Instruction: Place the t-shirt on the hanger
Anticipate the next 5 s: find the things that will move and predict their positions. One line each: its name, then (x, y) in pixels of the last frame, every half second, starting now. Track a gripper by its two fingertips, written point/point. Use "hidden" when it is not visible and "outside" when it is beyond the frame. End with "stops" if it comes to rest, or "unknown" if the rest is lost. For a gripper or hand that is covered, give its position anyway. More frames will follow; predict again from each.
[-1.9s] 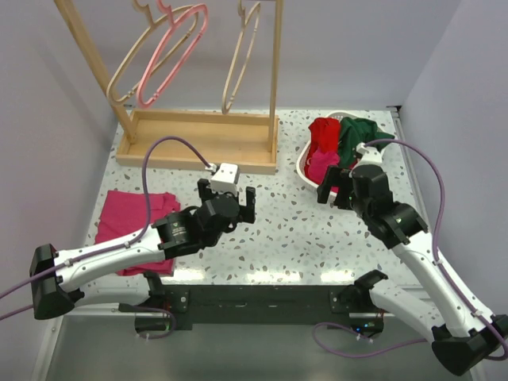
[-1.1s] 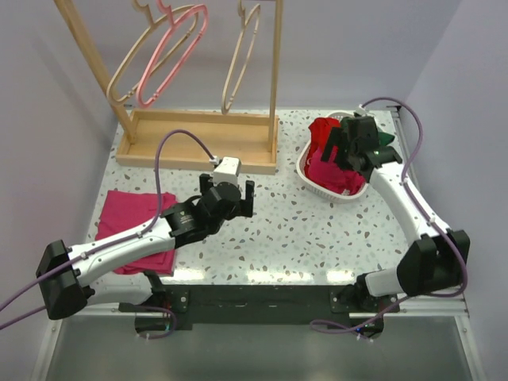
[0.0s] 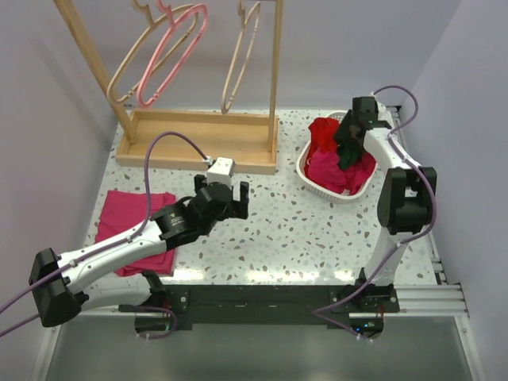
green t-shirt: (356, 141) (365, 129) (368, 111) (364, 66) (315, 125) (285, 184) (269, 214) (270, 214) (268, 211) (257, 180) (248, 155)
robot's left gripper: (218, 194)/(247, 199) (218, 194)/(246, 199) (221, 193)/(249, 199) (221, 191)/(250, 197) (219, 180)/(248, 186) (229, 195)/(249, 200) (242, 203)/(256, 207) (251, 198)/(251, 198) (220, 177)/(220, 177) (192, 130)/(192, 130) (177, 89)/(177, 89)
robot's right gripper: (340, 138)/(356, 147) (369, 121)/(369, 121) (379, 76)/(380, 76) (380, 29)/(381, 30) (310, 106)/(311, 106) (268, 201)/(288, 196) (282, 229)/(297, 225) (279, 230)/(287, 228) (301, 211)/(303, 210) (302, 125)/(302, 125) (310, 87)/(310, 87)

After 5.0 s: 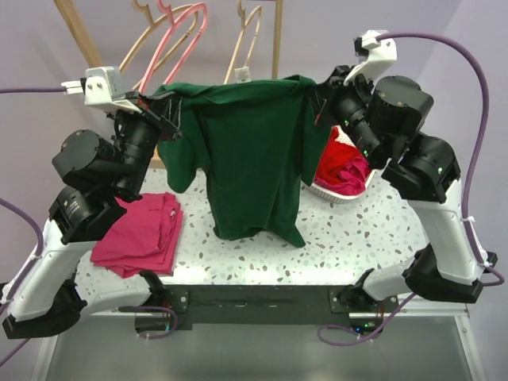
green t-shirt: (248, 151) (251, 212) stops
beige hanger: (241, 54) (241, 54) (241, 54) (241, 54) (241, 54) (241, 54) (241, 54) (242, 53) (243, 47) (238, 42) (230, 50)
robot's left gripper: (177, 89)/(177, 89) (215, 223)/(215, 223) (209, 217)/(223, 217) (186, 152)/(208, 154) (217, 83)/(245, 87) (219, 56)/(247, 61) (224, 61)/(244, 66) (229, 70)/(240, 73) (230, 72)/(232, 72) (224, 70)/(226, 71) (215, 77)/(217, 78)
robot's right gripper: (310, 86)/(311, 86) (300, 230)/(307, 228) (292, 228)/(311, 225) (291, 220)/(312, 217) (288, 214)/(310, 211) (290, 216)/(313, 212) stops

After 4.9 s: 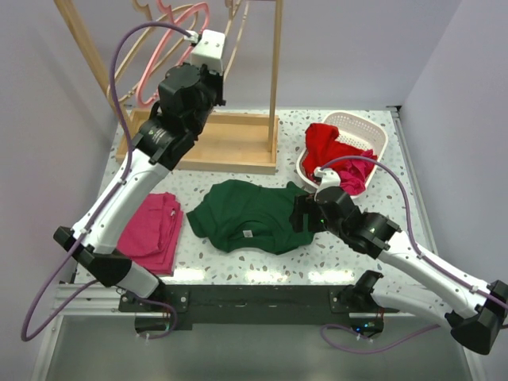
beige hanger: (231, 41) (223, 121) (233, 170) (230, 191) (227, 204) (223, 209) (222, 214) (221, 218) (223, 221) (230, 226) (236, 228)
robot's left gripper: (216, 72)/(218, 72) (196, 149)/(197, 149) (196, 196)/(198, 197) (186, 212)/(187, 213) (179, 227)/(180, 229) (177, 230)/(178, 231) (175, 234)/(176, 235) (175, 237)/(176, 239) (174, 237)/(174, 238) (178, 241)/(179, 242) (181, 243)/(182, 244)
robot's right gripper: (290, 218)/(313, 214) (289, 222)/(309, 218) (275, 241)/(289, 236) (273, 241)/(285, 236) (279, 231)/(284, 229) (271, 240)/(281, 235) (279, 237)/(279, 236) (271, 239)/(281, 236) (277, 243)/(281, 241) (286, 232)/(286, 232) (288, 223)/(288, 223)

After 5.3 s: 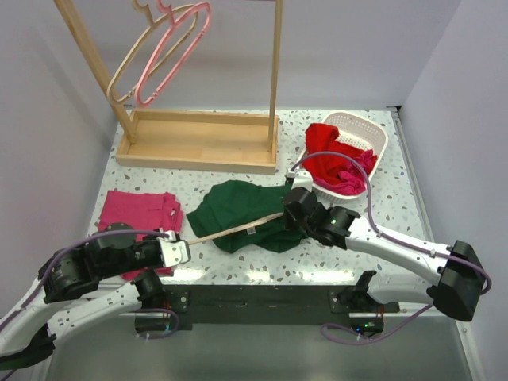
green t-shirt: (253, 214) (253, 214) (253, 214) (254, 212) (256, 209) (262, 206) (266, 206) (267, 204) (264, 198) (264, 189) (267, 191)
beige hanger: (238, 228) (237, 229) (236, 233) (235, 219) (242, 207) (261, 199) (267, 193) (266, 187) (259, 178) (254, 167) (269, 174)
robot's left gripper: (186, 243)/(186, 245) (184, 241)/(184, 243) (182, 246)/(182, 247) (186, 238)/(186, 239) (198, 220)/(198, 221) (222, 217)/(223, 218) (232, 216)/(233, 218) (229, 213)/(230, 214) (225, 209)/(226, 210) (221, 200)/(222, 201) (241, 199)/(242, 200)
robot's right gripper: (285, 214)/(285, 214) (290, 210)/(290, 210) (293, 214)/(293, 214) (288, 202)/(288, 202) (257, 158)/(257, 158) (268, 150)/(272, 148) (292, 162)/(317, 158) (287, 185)/(306, 182) (257, 183)/(257, 183) (269, 195)/(270, 194) (281, 187)/(298, 180)

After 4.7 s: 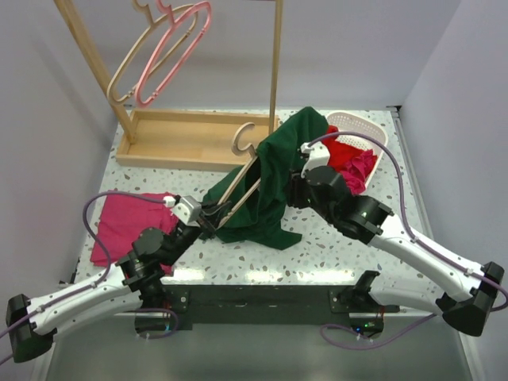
green t-shirt: (266, 185) (267, 197) stops
beige hanger: (260, 167) (276, 179) (281, 177) (279, 178) (277, 178) (278, 178) (277, 178) (279, 178) (282, 182) (284, 183) (286, 183)
robot's left gripper: (229, 199)/(230, 200) (246, 203)/(248, 204) (252, 202)/(253, 203) (252, 204)/(253, 204) (250, 203)/(251, 204) (248, 203)/(249, 204) (246, 203)/(248, 204) (253, 202)/(254, 202) (242, 183)/(253, 187) (242, 198)/(252, 200) (254, 214)/(266, 217)
robot's right gripper: (284, 188)/(294, 186) (274, 179)/(298, 169) (264, 168)/(285, 156) (261, 166)/(277, 156) (262, 164)/(275, 153) (267, 161)/(281, 150) (269, 158)/(284, 146) (265, 158)/(276, 149) (273, 158)/(276, 156) (278, 160)/(281, 157) (279, 159)/(282, 157)

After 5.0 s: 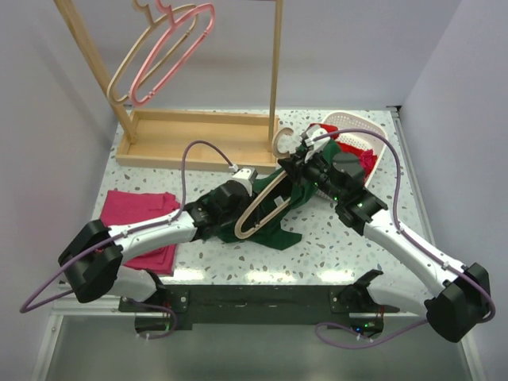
green t-shirt: (268, 199) (270, 198) (274, 193) (278, 187) (276, 184) (274, 177) (277, 172) (267, 175) (261, 181) (258, 186) (254, 188)
beige hanger: (286, 183) (290, 177) (294, 165) (298, 151) (294, 145) (285, 139) (290, 134) (277, 143) (268, 150) stops
robot's left gripper: (255, 213)/(265, 215) (254, 202)/(254, 202) (238, 195)/(238, 195) (230, 192)/(230, 192) (225, 172)/(225, 172) (233, 146)/(233, 146) (216, 153)/(216, 153) (240, 131)/(240, 131) (231, 130)/(235, 131) (228, 121)/(249, 130) (217, 147)/(233, 159)
robot's right gripper: (280, 159)/(283, 157) (286, 155)/(289, 153) (294, 136)/(298, 134) (299, 122)/(303, 121) (294, 120)/(299, 119) (275, 110)/(280, 109) (284, 96)/(289, 94) (261, 110)/(266, 108) (258, 119)/(262, 117) (264, 125)/(268, 124) (262, 114)/(266, 112)

